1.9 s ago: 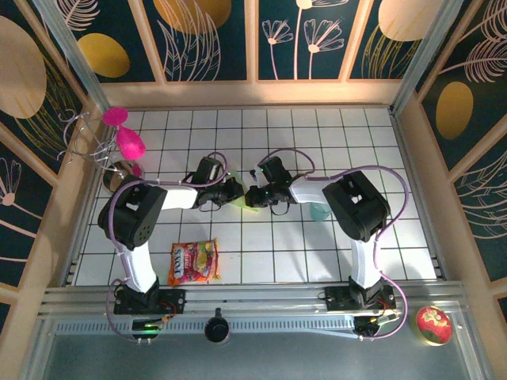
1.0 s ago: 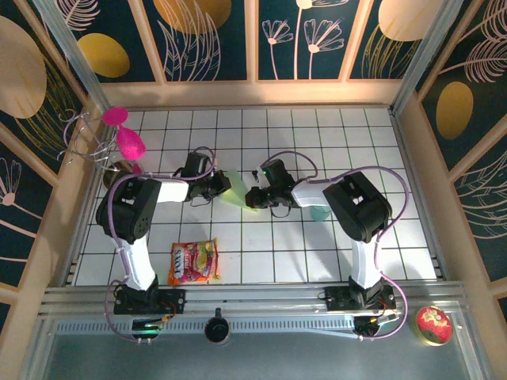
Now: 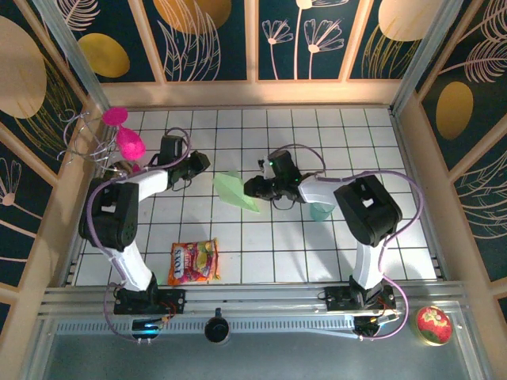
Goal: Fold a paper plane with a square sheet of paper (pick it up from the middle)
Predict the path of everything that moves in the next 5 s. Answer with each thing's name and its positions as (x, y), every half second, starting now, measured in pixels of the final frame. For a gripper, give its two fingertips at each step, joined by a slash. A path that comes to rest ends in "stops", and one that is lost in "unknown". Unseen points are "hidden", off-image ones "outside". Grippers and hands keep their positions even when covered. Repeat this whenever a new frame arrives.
green folded paper: (234, 190) (234, 190) (234, 190) (234, 188) (240, 169) (241, 167) (242, 165) (242, 166) (232, 154) (216, 154) (221, 159)
robot's left gripper: (205, 164)/(208, 162) (217, 185)/(222, 180) (218, 185)/(223, 179) (218, 183)/(224, 176) (229, 169)/(234, 161) (238, 170)/(241, 165) (243, 168)/(244, 166) (244, 168)/(244, 168) (233, 157)/(234, 156) (221, 153)/(222, 153) (225, 167)/(226, 167)
robot's right gripper: (244, 191)/(250, 192) (246, 180)/(252, 180) (241, 185)/(245, 186) (242, 182)/(242, 182) (249, 164)/(249, 164) (248, 162)/(248, 162) (248, 165)/(248, 165) (255, 161)/(257, 164) (278, 158)/(284, 162) (294, 158)/(301, 162) (303, 163)/(310, 168)

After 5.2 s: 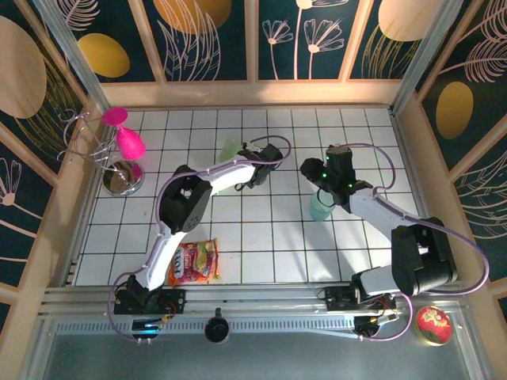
green folded paper: (227, 162) (234, 165) (240, 167) (251, 170) (252, 171) (253, 173) stops
robot's left gripper: (230, 168)/(232, 168) (236, 170)/(241, 171) (241, 171)/(246, 173) (247, 177)/(250, 178) (252, 179)/(261, 181) (264, 189)/(277, 189) (247, 177)/(261, 174) (245, 178)/(257, 175) (243, 181)/(252, 177) stops
robot's right gripper: (304, 165)/(311, 170) (307, 167)/(313, 172) (310, 168)/(317, 173) (318, 165)/(324, 171) (322, 166)/(328, 172) (319, 166)/(327, 174) (301, 165)/(311, 173) (295, 159)/(306, 167) (273, 168)/(282, 175) (261, 179)/(266, 184) (259, 179)/(263, 183)

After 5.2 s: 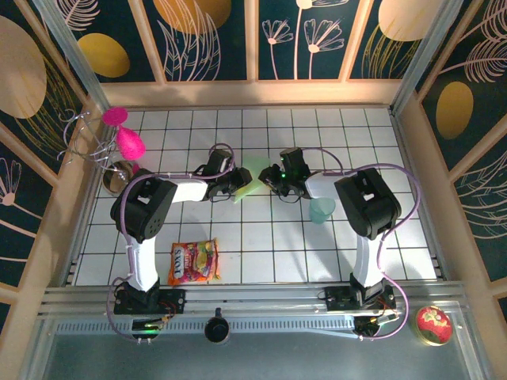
green folded paper: (253, 176) (253, 176) (253, 176) (253, 176) (260, 174) (267, 173) (270, 174) (271, 175) (272, 177) (273, 180) (273, 184)
robot's left gripper: (243, 182)/(249, 179) (243, 182)/(249, 179) (243, 183)/(249, 179) (243, 183)/(248, 180) (239, 179)/(246, 176) (242, 185)/(257, 187) (252, 185)/(264, 194) (259, 185)/(266, 192) (262, 188)/(265, 191) (265, 191)/(265, 192) (267, 195)/(267, 195)
robot's right gripper: (260, 178)/(265, 182) (261, 179)/(266, 183) (256, 177)/(259, 180) (258, 179)/(260, 181) (264, 176)/(264, 176) (274, 175)/(274, 175) (275, 175)/(275, 175) (274, 176)/(274, 176) (273, 176)/(274, 179) (284, 167)/(290, 176) (289, 163)/(299, 172)

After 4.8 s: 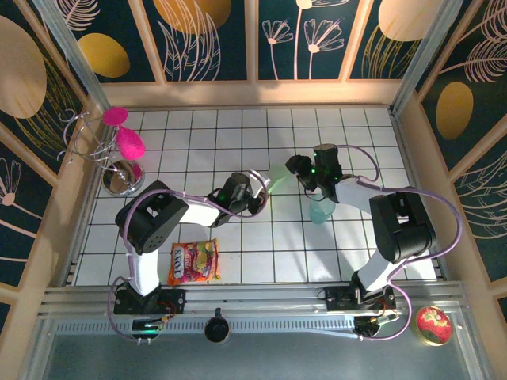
robot's left gripper: (267, 194)/(267, 194) (265, 192)/(265, 192) (264, 193)/(264, 193) (265, 190)/(265, 190) (265, 191)/(265, 191) (263, 193)/(265, 192) (259, 191)/(265, 188) (254, 195)/(261, 192) (255, 199)/(262, 197) stops
robot's right gripper: (288, 164)/(296, 174) (287, 166)/(298, 173) (278, 173)/(291, 179) (275, 176)/(289, 182) stops

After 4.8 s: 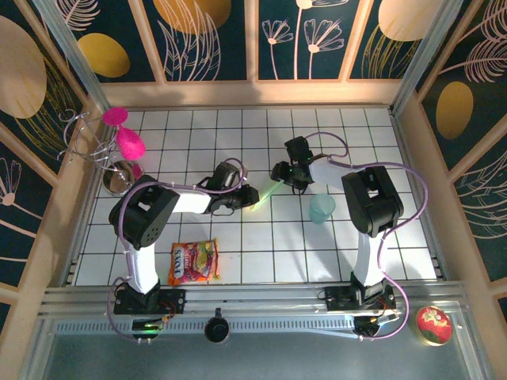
robot's left gripper: (255, 199)/(258, 199) (255, 200)/(257, 199) (255, 200)/(257, 200) (255, 200)/(257, 200) (255, 200)/(257, 200) (255, 200)/(257, 200) (256, 200)/(257, 200) (254, 198)/(257, 197) (259, 188)/(261, 187) (266, 193)/(266, 193) (265, 195)/(265, 195)
robot's right gripper: (275, 178)/(289, 183) (276, 179)/(289, 183) (275, 177)/(289, 182) (269, 167)/(278, 170) (263, 181)/(267, 182) (266, 182)/(270, 183) (267, 183)/(271, 184) stops

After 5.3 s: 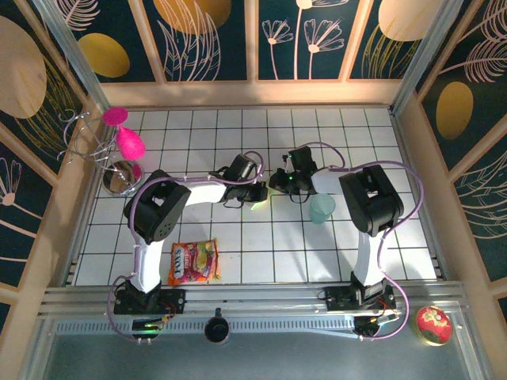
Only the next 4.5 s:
robot's left gripper: (265, 196)/(265, 196) (260, 203)/(260, 203) (250, 211)/(250, 211) (258, 195)/(258, 195) stops
robot's right gripper: (270, 185)/(271, 185) (270, 185)/(271, 185) (270, 185)/(271, 185) (270, 185)/(271, 185) (270, 185)/(271, 185) (272, 184)/(273, 184) (298, 170)/(299, 170) (299, 160)/(300, 161) (268, 178)/(268, 178) (278, 178)/(278, 178)

